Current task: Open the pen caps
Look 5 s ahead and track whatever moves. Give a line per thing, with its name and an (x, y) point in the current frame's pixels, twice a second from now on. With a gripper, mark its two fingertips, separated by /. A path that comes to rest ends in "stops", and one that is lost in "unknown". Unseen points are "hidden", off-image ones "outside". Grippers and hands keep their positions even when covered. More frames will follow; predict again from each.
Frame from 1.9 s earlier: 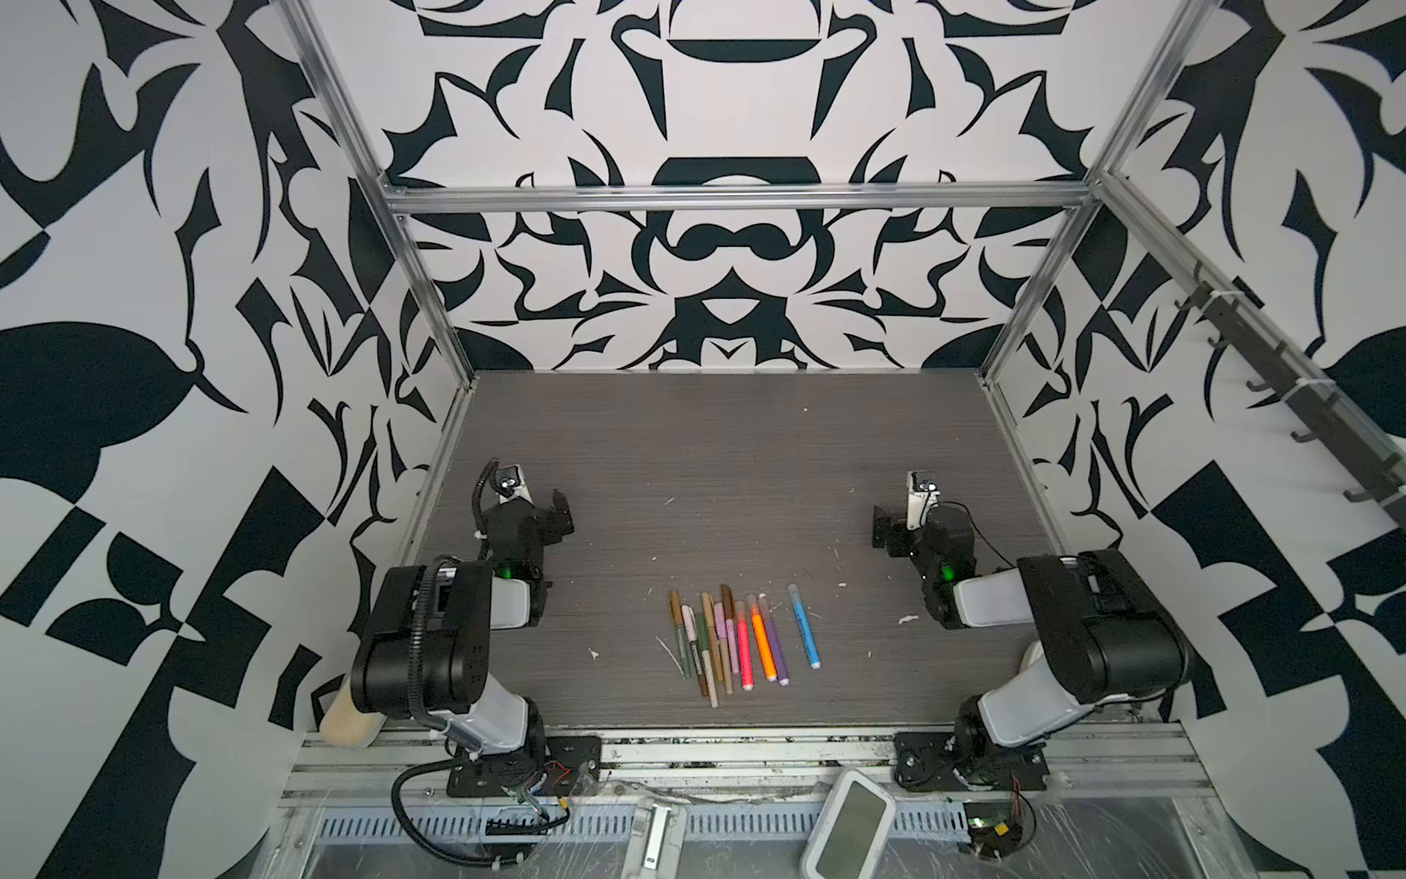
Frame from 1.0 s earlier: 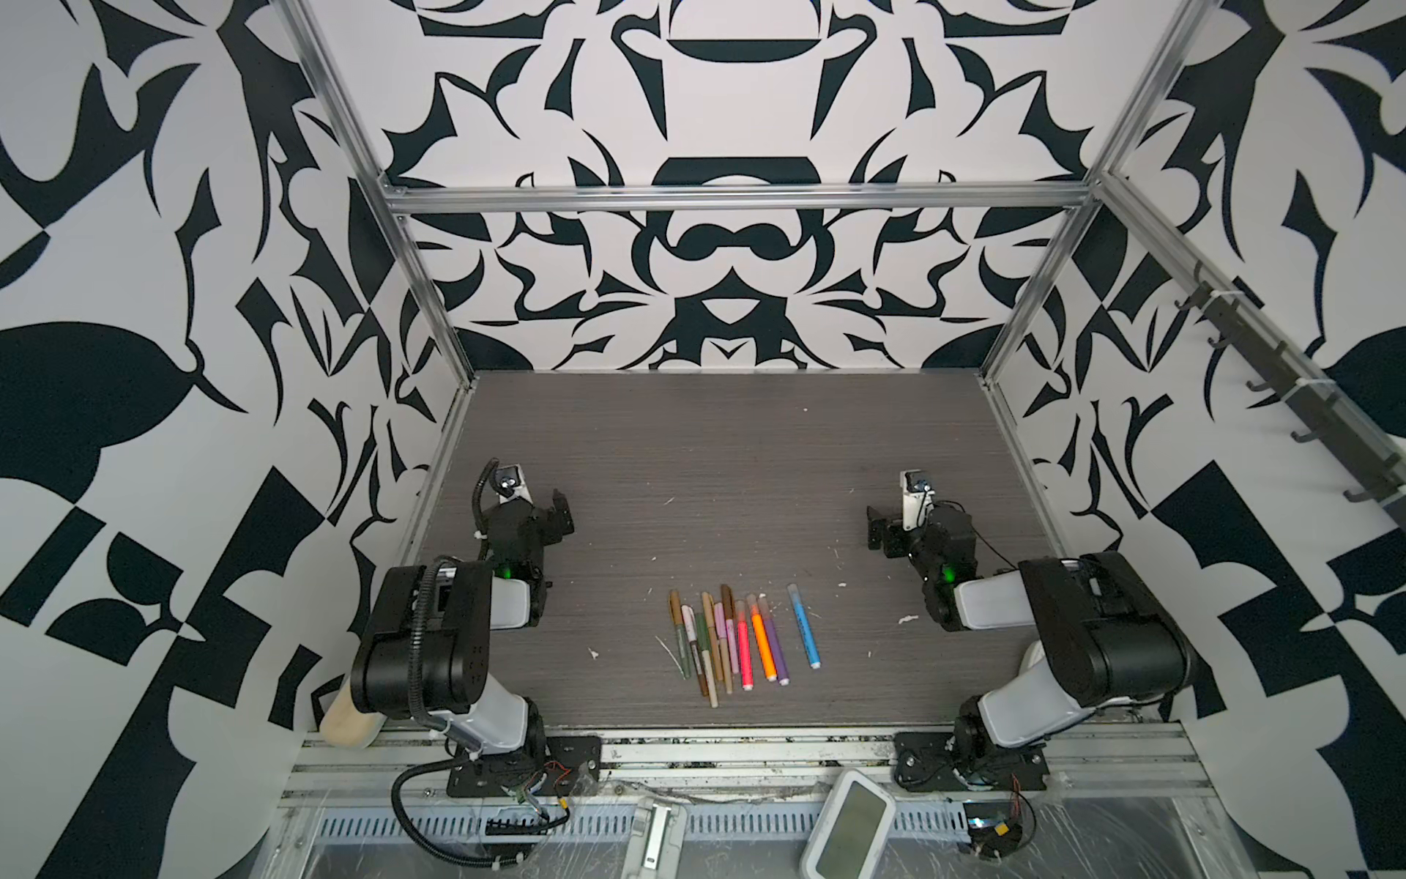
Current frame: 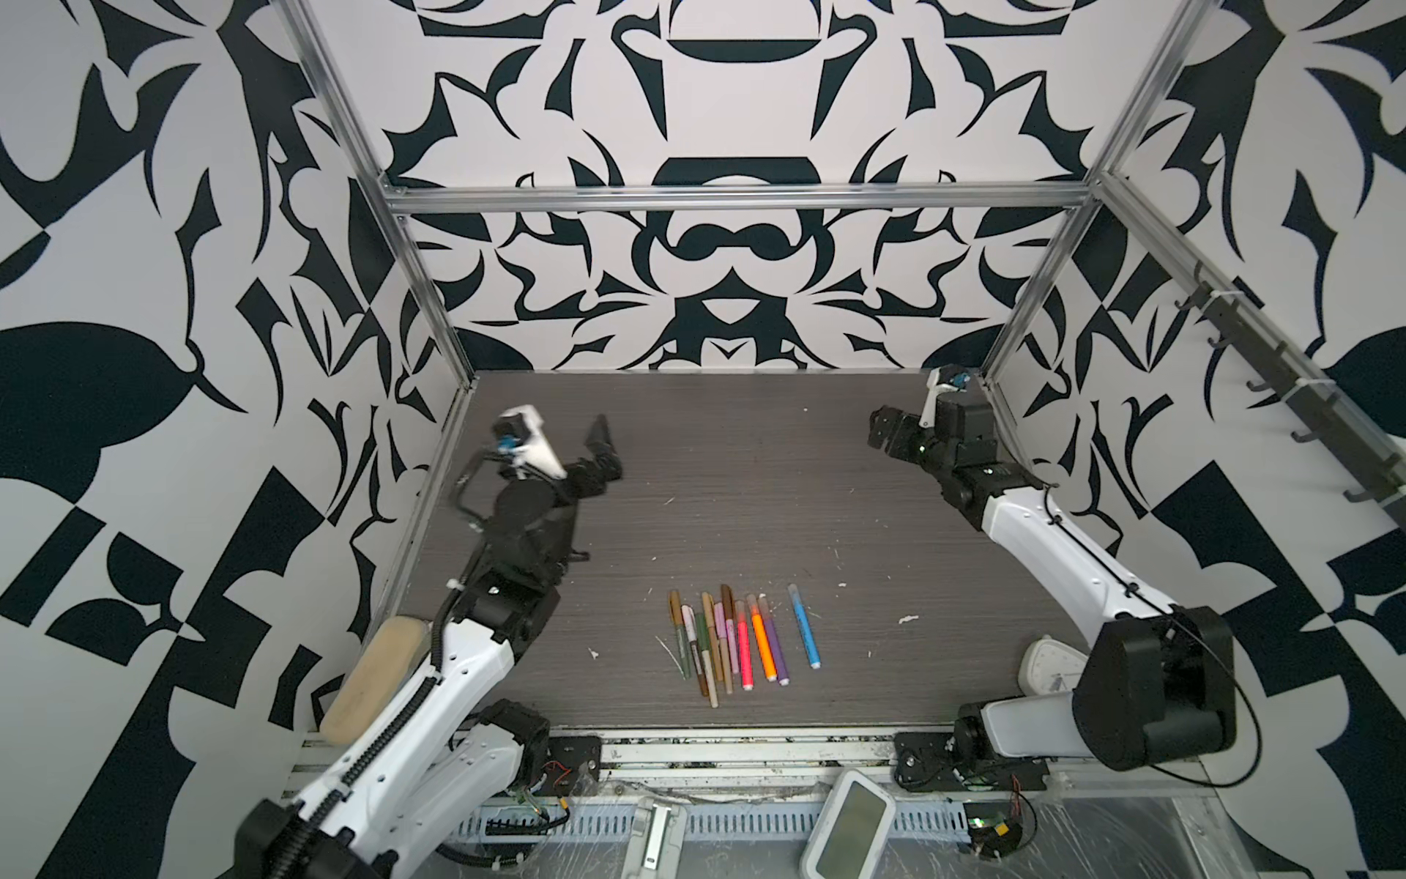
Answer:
blue marker: (804, 628) (804, 628) (804, 628) (804, 628) hidden (759, 589) (741, 591) (746, 593) (748, 593) (742, 592) (737, 588)
translucent bluish pen cap: (793, 593) (793, 593) (793, 593) (793, 593) hidden (748, 558) (726, 556) stops
robot's left gripper: (546, 433)/(607, 419) (580, 523)/(642, 515) (596, 542)/(658, 527) (606, 565)/(663, 545) (624, 569)/(679, 550) (711, 559)/(740, 541) (739, 551)/(753, 539) (715, 554)/(746, 536) (724, 557)/(745, 545) (731, 552)/(749, 540) (730, 545)/(737, 541)
robot's right gripper: (869, 418)/(919, 433) (809, 600)/(863, 588) (828, 623)/(864, 619) (811, 650)/(836, 645) (814, 651)/(820, 650) (763, 620)/(768, 618) (743, 611)/(749, 610) (757, 609)/(763, 608) (748, 612)/(753, 611) stops

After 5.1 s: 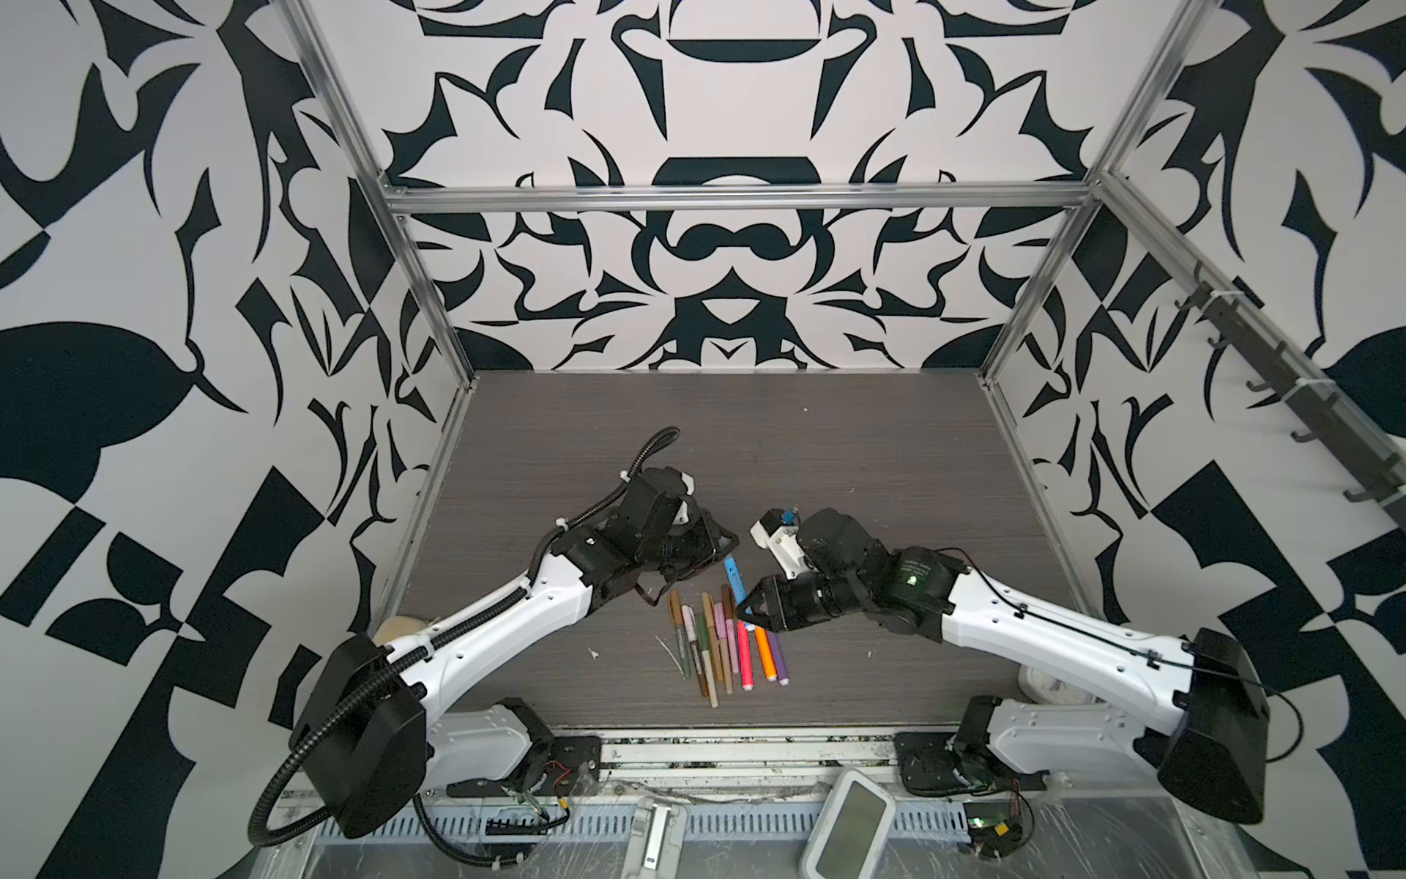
blue marker: (736, 587) (734, 585) (736, 591) (771, 613) (797, 571) (827, 527) stops
translucent bluish pen cap: (725, 549) (723, 547) (723, 552) (670, 429) hidden hidden (683, 527) stops
robot's left gripper: (731, 546)/(737, 542) (728, 544)/(735, 540) (730, 546)/(736, 542) (674, 426)/(679, 421) (659, 447)/(664, 443) (688, 522)/(696, 520) (682, 526)/(689, 525) (677, 526)/(698, 523) (670, 505)/(694, 501) (651, 552)/(673, 543) (663, 550)/(684, 540)
robot's right gripper: (737, 614)/(747, 612) (722, 611)/(730, 610) (728, 597)/(731, 597) (759, 622)/(765, 622) (788, 579)/(794, 580) (826, 517)/(833, 516) (833, 527)/(839, 527) (830, 531)/(840, 530) (826, 529)/(847, 528) (792, 628)/(810, 621) (784, 669)/(802, 664)

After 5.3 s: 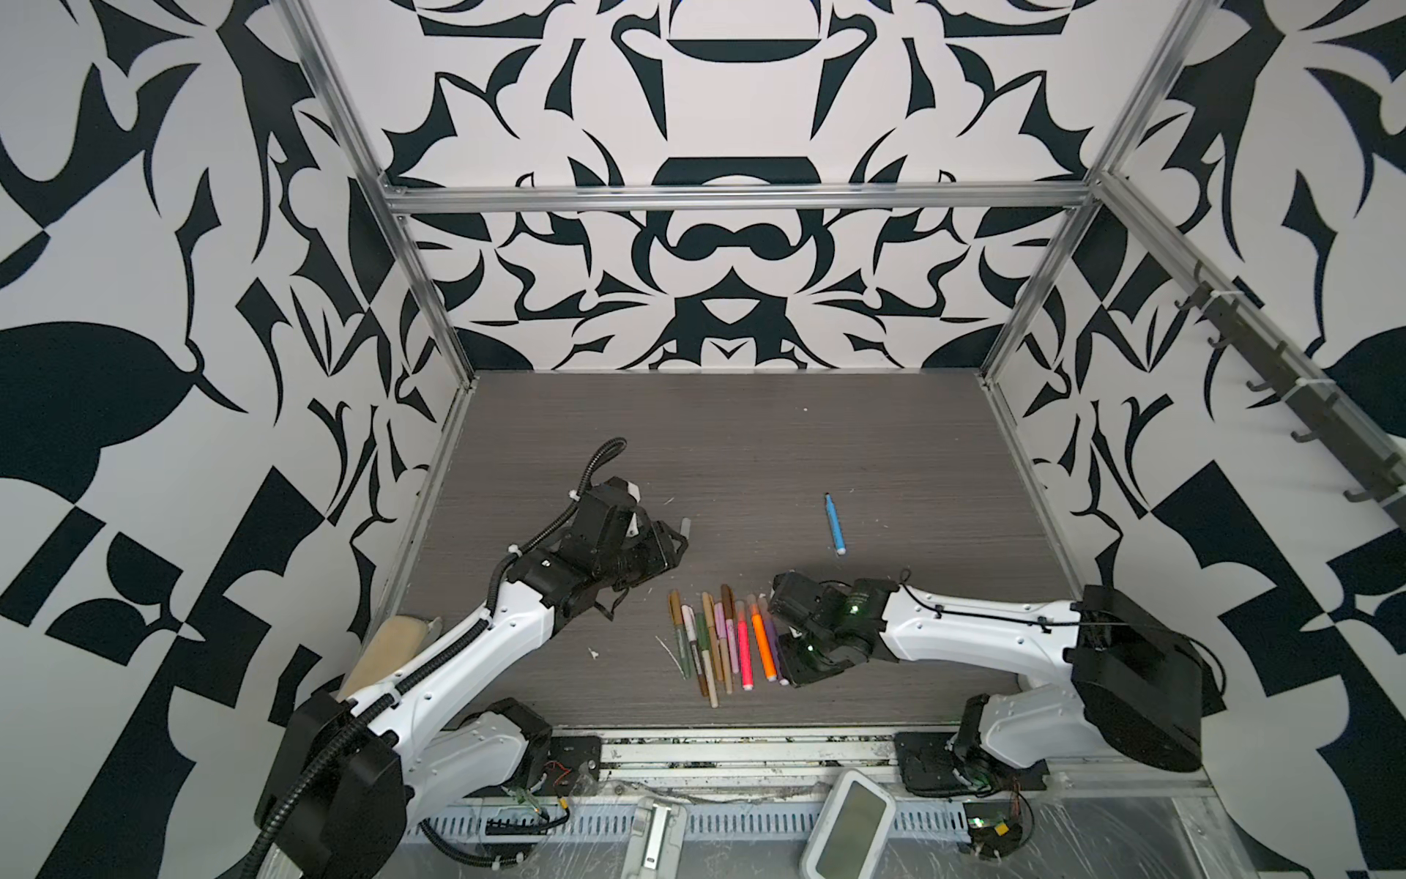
purple marker: (776, 642) (778, 638) (785, 630) (781, 617) (773, 600) (782, 592) (775, 592) (769, 575) (767, 563) (801, 608) (808, 604)
translucent pink pen cap: (764, 604) (764, 602) (767, 596) (760, 585) (755, 567) (767, 554) (762, 555) (754, 531) (740, 497) hidden hidden
robot's left gripper: (665, 553)/(687, 542) (670, 555)/(693, 543) (673, 559)/(699, 546) (705, 569)/(730, 557) (756, 556)/(775, 546) (761, 554)/(777, 545) (769, 550)/(775, 546) (769, 546)/(775, 543) (712, 459)/(718, 455) (664, 490)/(671, 488) (672, 526)/(680, 525)
robot's right gripper: (783, 672)/(800, 667) (792, 667)/(809, 661) (795, 660)/(801, 658) (780, 647)/(786, 644) (778, 624)/(783, 621) (781, 618)/(786, 616) (773, 621)/(788, 616) (767, 606)/(770, 605) (765, 605)/(770, 605) (794, 626)/(800, 626) (799, 625)/(805, 625)

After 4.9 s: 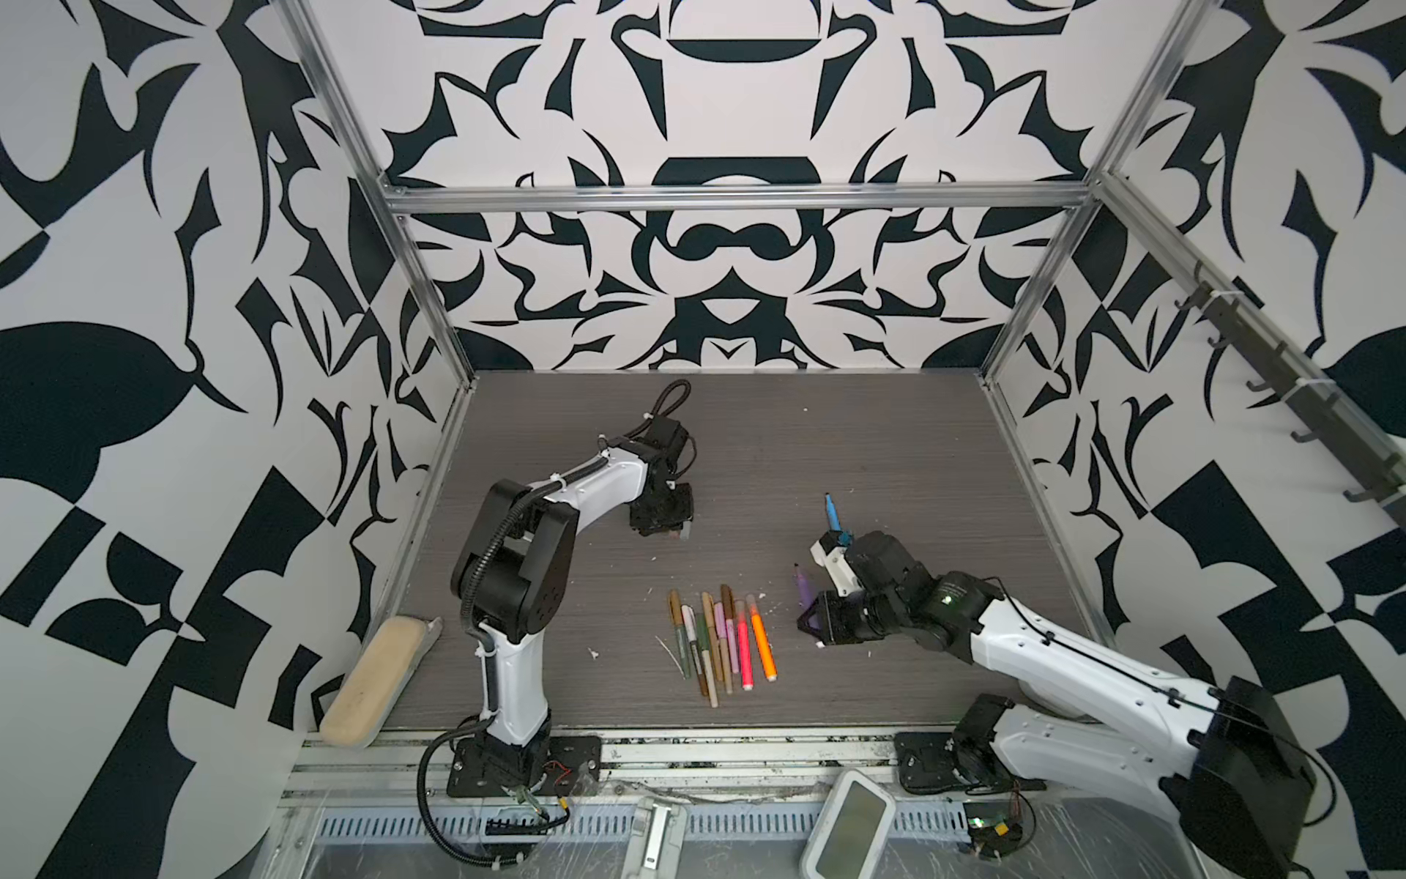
purple marker: (808, 604) (809, 604) (811, 605) (813, 607) (813, 607) (813, 607) (813, 607) (817, 599) (840, 559) (863, 519) (851, 517)
translucent bluish pen cap: (685, 527) (687, 528) (697, 530) (709, 530) stops
translucent pink pen cap: hidden hidden (677, 536) (680, 536) (686, 536) (693, 536) stops
robot's left gripper: (672, 526)/(679, 525) (673, 527)/(681, 526) (672, 531)/(685, 529) (676, 528)/(692, 525) (684, 526)/(695, 523) (689, 529)/(697, 528) (697, 530)/(703, 528) (703, 520)/(708, 519) (700, 525)/(708, 522) (691, 526)/(705, 522) (690, 531)/(703, 528)
robot's right gripper: (799, 625)/(805, 625) (800, 625)/(806, 625) (801, 627)/(808, 627) (803, 628)/(810, 627) (804, 627)/(810, 627) (804, 627)/(810, 627) (804, 626)/(810, 626) (805, 627)/(811, 627) (828, 545)/(834, 545) (853, 531)/(859, 532) (844, 527)/(851, 529)

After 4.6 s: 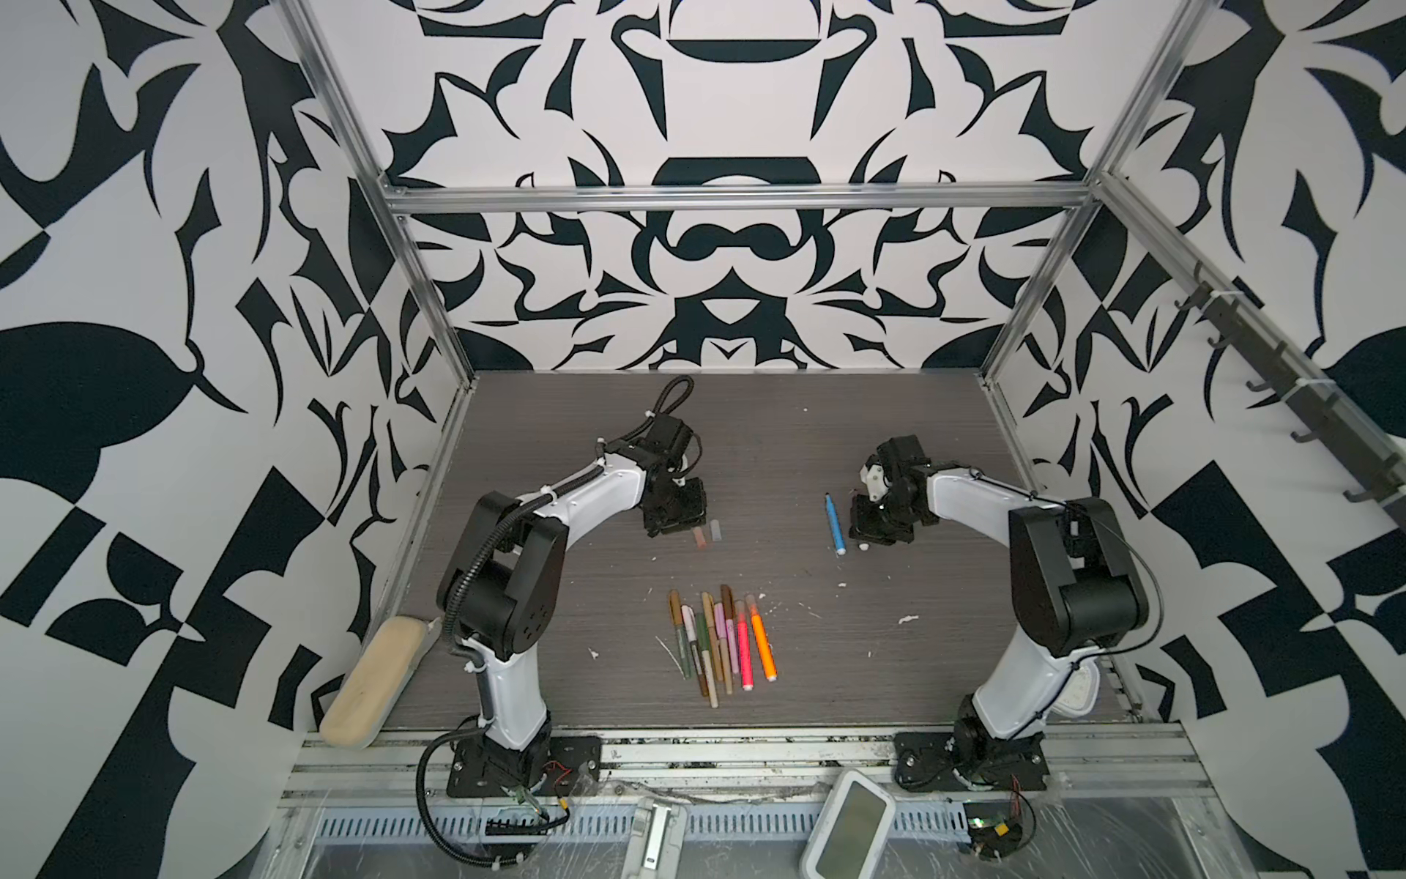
blue marker: (835, 523) (830, 523) (802, 523) (782, 523) stops
purple marker: (861, 519) (848, 516) (813, 516) (793, 514) stops
orange marker: (762, 639) (762, 639) (762, 639) (762, 639) (762, 639) (762, 639) (762, 639) hidden hidden hidden (780, 591)
translucent orange pen cap: (751, 604) (751, 604) (751, 604) (751, 604) (751, 604) (751, 604) (751, 604) hidden hidden hidden (764, 556)
robot's left gripper: (691, 525)/(705, 521) (689, 536)/(701, 532) (685, 556)/(685, 556) (696, 533)/(697, 533) (698, 533)/(699, 532) (681, 542)/(686, 540) (644, 527)/(687, 508) (635, 534)/(678, 511) (640, 535)/(679, 512) (705, 548)/(741, 532) (745, 556)/(772, 544)
robot's right gripper: (851, 534)/(858, 535) (838, 526)/(851, 529) (827, 514)/(849, 523) (822, 517)/(843, 527) (822, 518)/(842, 528) (782, 588)/(803, 584) (776, 656)/(794, 647) (759, 656)/(776, 648) (765, 657)/(776, 652) (786, 620)/(793, 617) (782, 608)/(789, 605)

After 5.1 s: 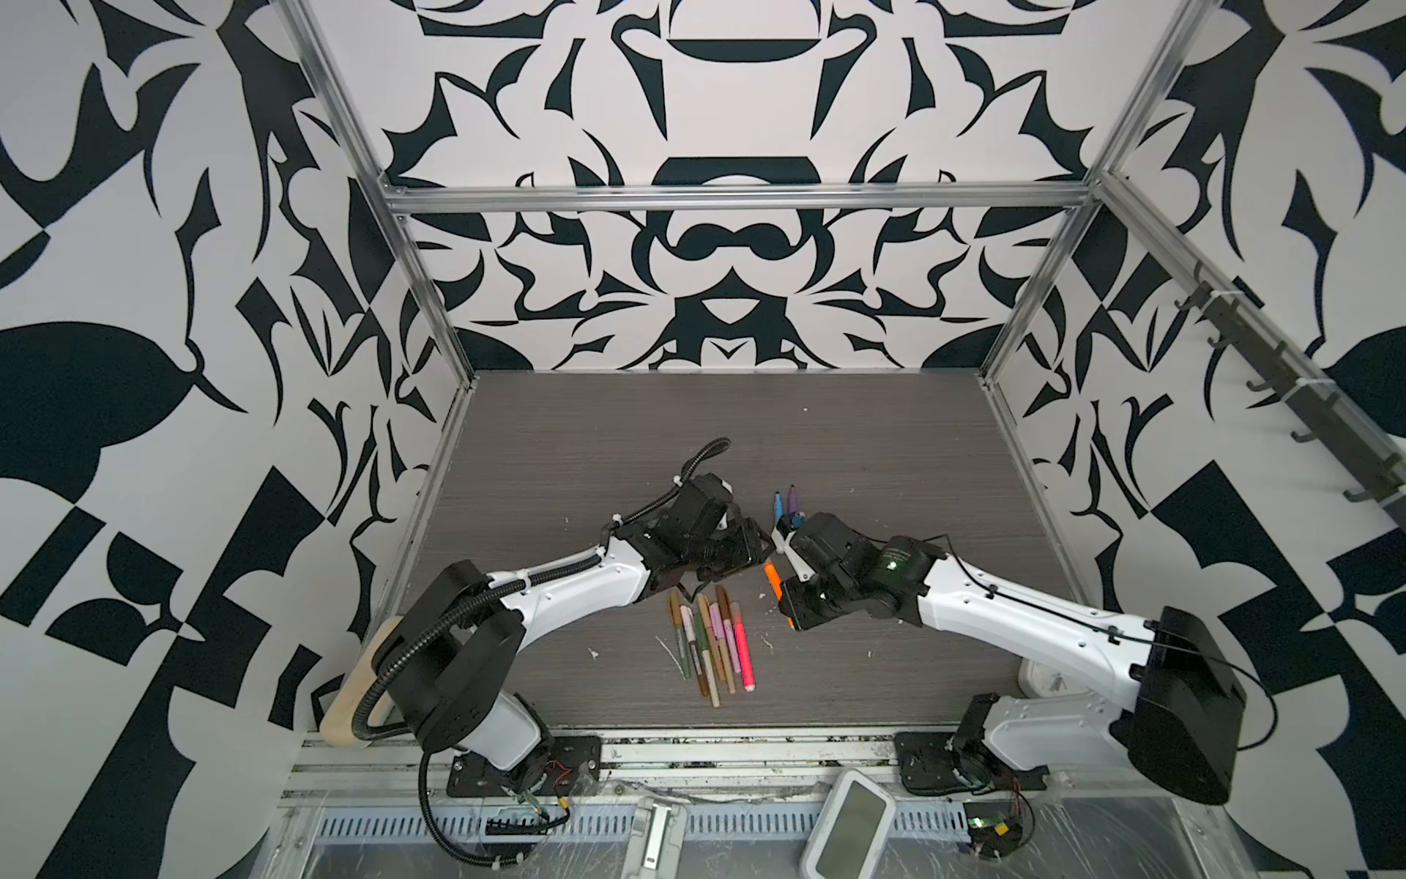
orange marker: (780, 591) (778, 589) (777, 591) (769, 586) (769, 577) (795, 558) (822, 538) (823, 528) (812, 522) stops
translucent orange pen cap: (764, 556) (762, 556) (762, 552) (732, 499) (708, 468) (700, 500) (692, 532) stops
robot's left gripper: (750, 556)/(775, 545) (766, 548)/(774, 545) (770, 546)/(776, 543) (765, 545)/(771, 541) (663, 417)/(669, 412) (670, 513)/(677, 510) (686, 538)/(693, 536) stops
robot's right gripper: (781, 607)/(788, 605) (778, 606)/(784, 604) (776, 607)/(786, 604) (771, 607)/(778, 604) (780, 639)/(787, 637) (814, 587)/(821, 586) (836, 548)/(842, 550) (812, 535)/(818, 537) (804, 524)/(815, 530) stops

